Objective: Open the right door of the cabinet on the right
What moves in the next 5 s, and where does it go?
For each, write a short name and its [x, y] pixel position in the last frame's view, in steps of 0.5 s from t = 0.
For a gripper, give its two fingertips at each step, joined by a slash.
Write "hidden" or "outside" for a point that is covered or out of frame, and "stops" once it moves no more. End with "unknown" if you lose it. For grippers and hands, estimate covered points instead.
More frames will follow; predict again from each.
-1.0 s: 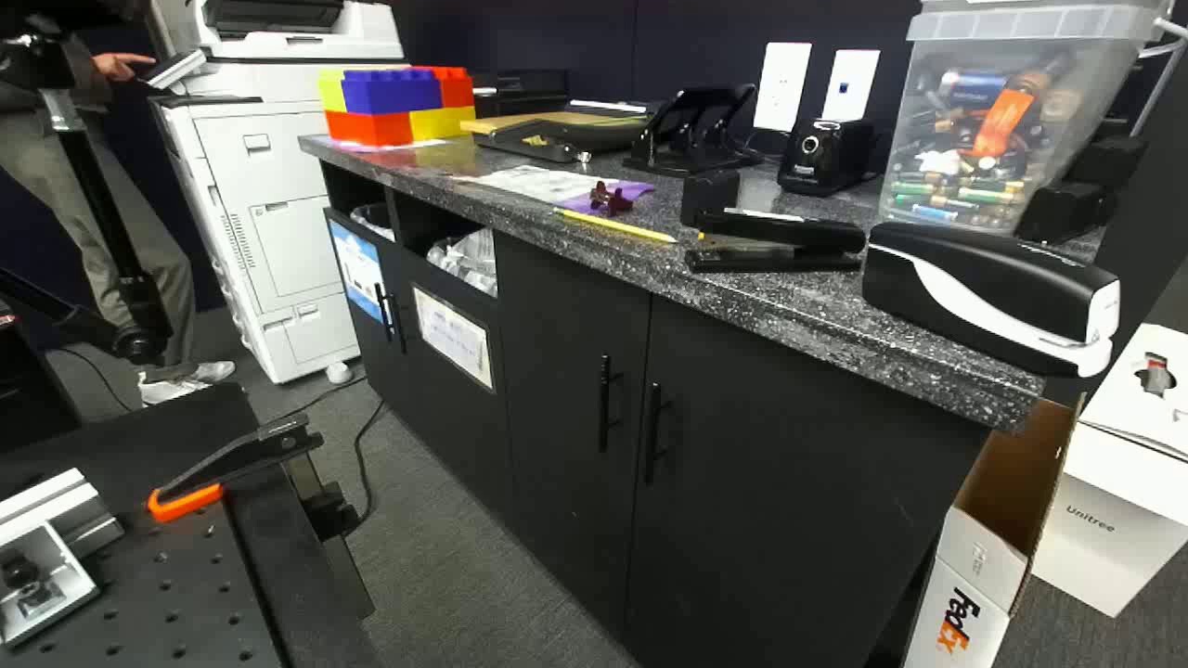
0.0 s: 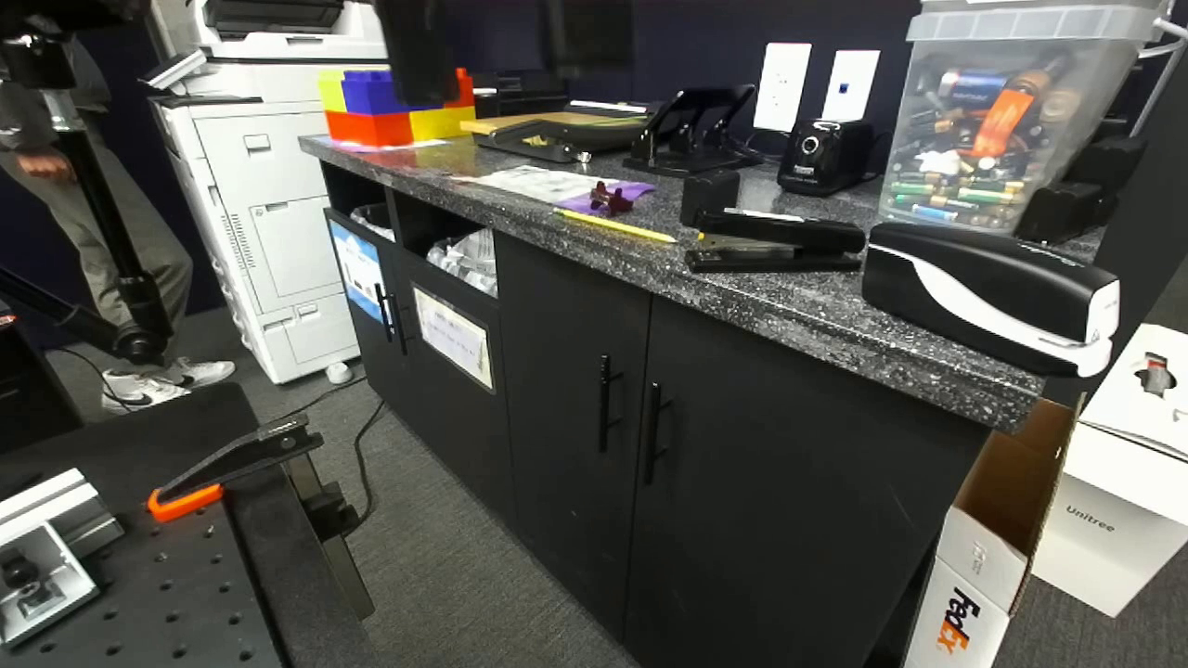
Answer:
black cabinet door: [781, 505] [781, 505] [781, 505] [781, 505] [781, 505] [781, 505] [781, 505] [779, 507] [770, 515] [757, 527] [757, 529]
gripper: [588, 53]/[436, 98] [683, 331]/[573, 300] [683, 442]/[603, 409] [661, 490]/[595, 460] [667, 477]/[602, 457] [672, 433]/[611, 420] [663, 437]/[637, 431] [659, 438]/[646, 435] [637, 461]/[624, 456] [612, 515]/[598, 506] [581, 511]/[566, 501]

